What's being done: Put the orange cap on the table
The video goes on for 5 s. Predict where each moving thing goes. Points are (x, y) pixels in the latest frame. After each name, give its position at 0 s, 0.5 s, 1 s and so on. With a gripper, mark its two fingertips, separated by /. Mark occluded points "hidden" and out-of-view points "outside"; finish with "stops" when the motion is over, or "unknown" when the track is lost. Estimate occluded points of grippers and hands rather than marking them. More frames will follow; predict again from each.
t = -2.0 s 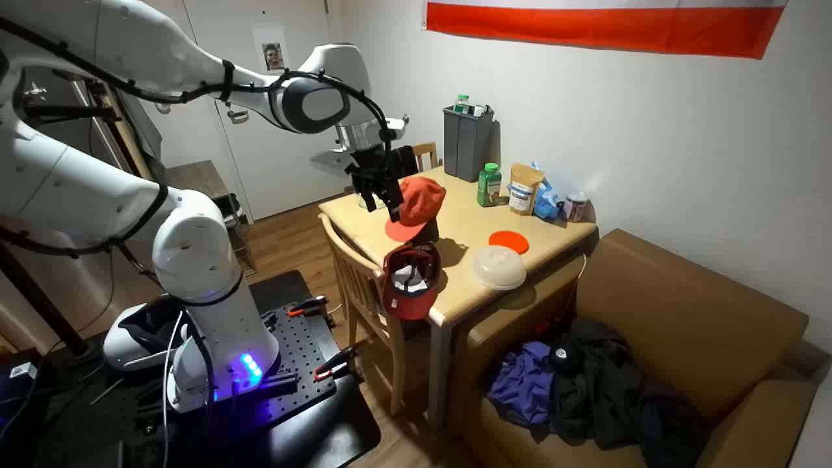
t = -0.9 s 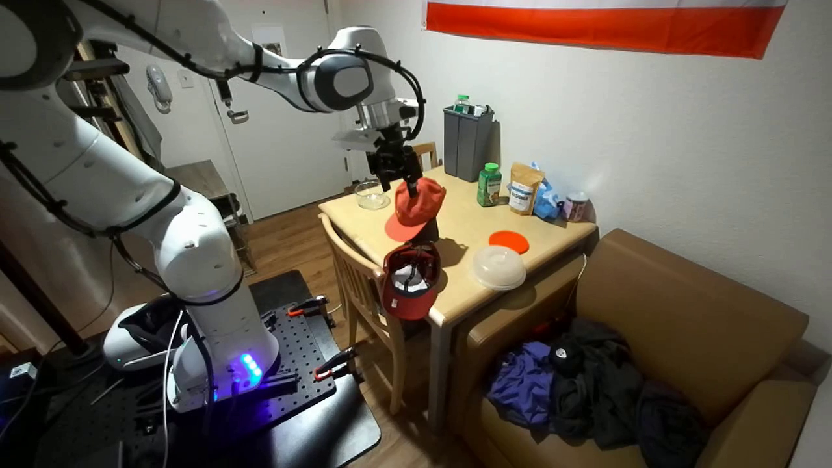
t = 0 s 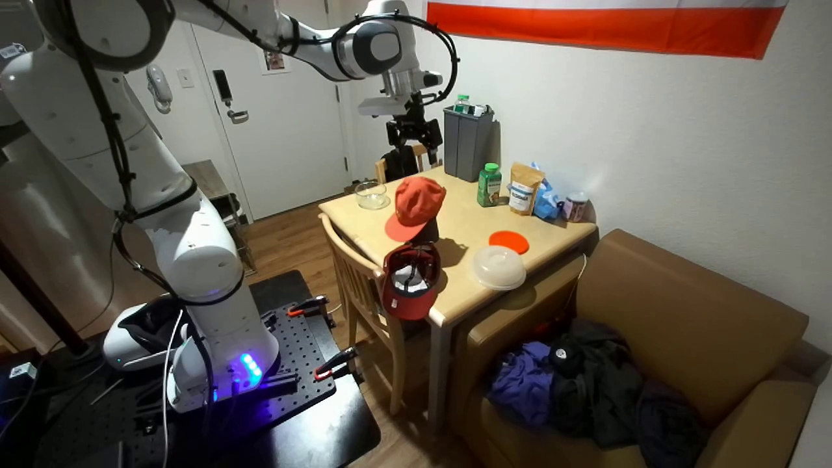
gripper: (432, 162)/(406, 161) (431, 153)/(405, 153) (430, 150)/(404, 150) (430, 150)/(403, 150) (418, 156)/(392, 157) (415, 167)/(390, 166) (413, 173)/(388, 171) (413, 176)/(388, 174) stops

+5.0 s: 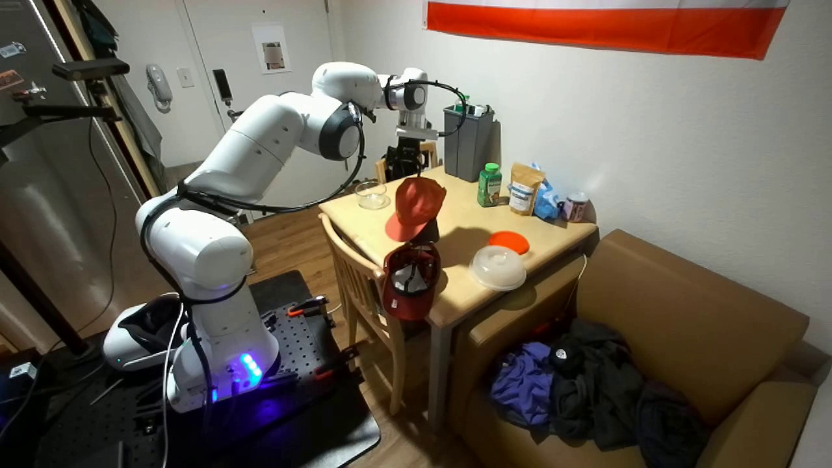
orange cap: (416, 207) (415, 205) (414, 204) (413, 202) (412, 184) (421, 165) (415, 147) (397, 150) (373, 169) (377, 195) (396, 213)
gripper: (417, 179)/(394, 177) (412, 183)/(398, 182) (407, 179)/(406, 179) (409, 175)/(408, 175) (415, 157)/(414, 157) (416, 135)/(415, 136) (409, 116)/(408, 117) (391, 119)/(390, 119) (370, 139)/(369, 139) (369, 165)/(368, 165) (393, 184)/(392, 184)

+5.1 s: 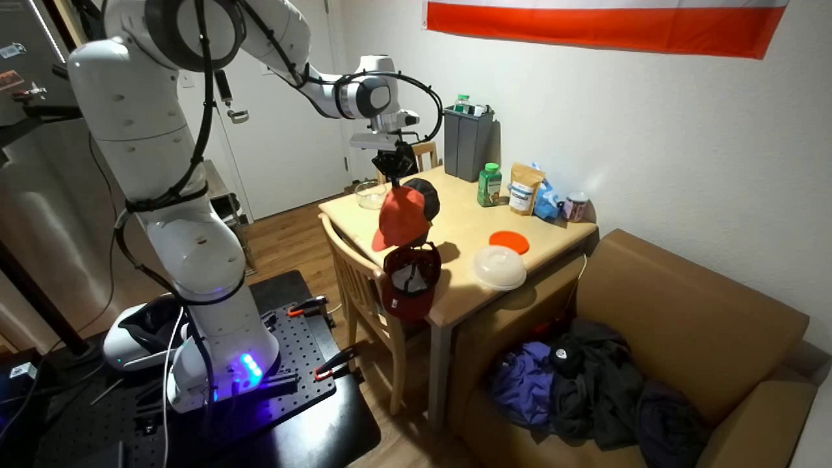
orange cap: (402, 217) (413, 227) (410, 237) (409, 242) (408, 245) (409, 246) (410, 247) (410, 249) (412, 255) (413, 262) (413, 264)
gripper: (397, 187)/(396, 187) (410, 196)/(409, 196) (412, 206)/(411, 206) (414, 214)/(414, 214) (416, 215)/(415, 215) (413, 216)/(412, 216) (411, 217)/(411, 217) (415, 218)/(414, 218) (427, 227)/(426, 227) (430, 238)/(429, 238) (429, 248)/(429, 248)

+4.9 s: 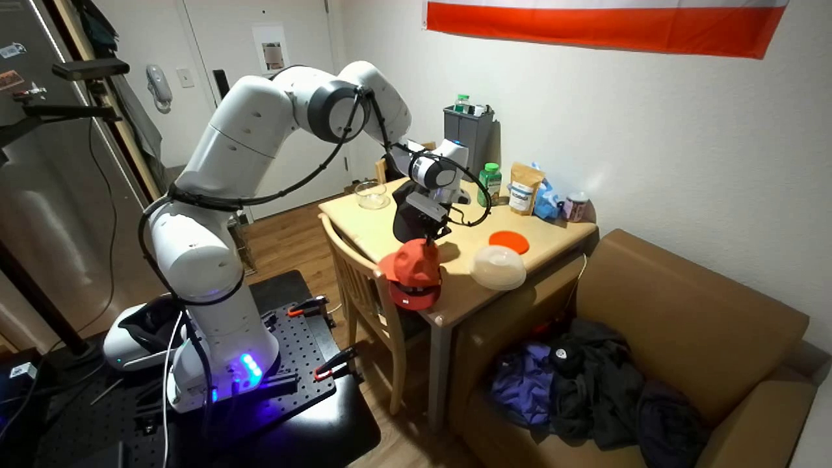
gripper: (429, 245)/(429, 245) (429, 252)/(429, 252) (429, 253)/(428, 253) (435, 258)/(426, 252) (440, 247)/(422, 234) (423, 219)/(404, 208) (405, 203)/(386, 193) (400, 192)/(379, 186) (395, 177)/(373, 175) stops

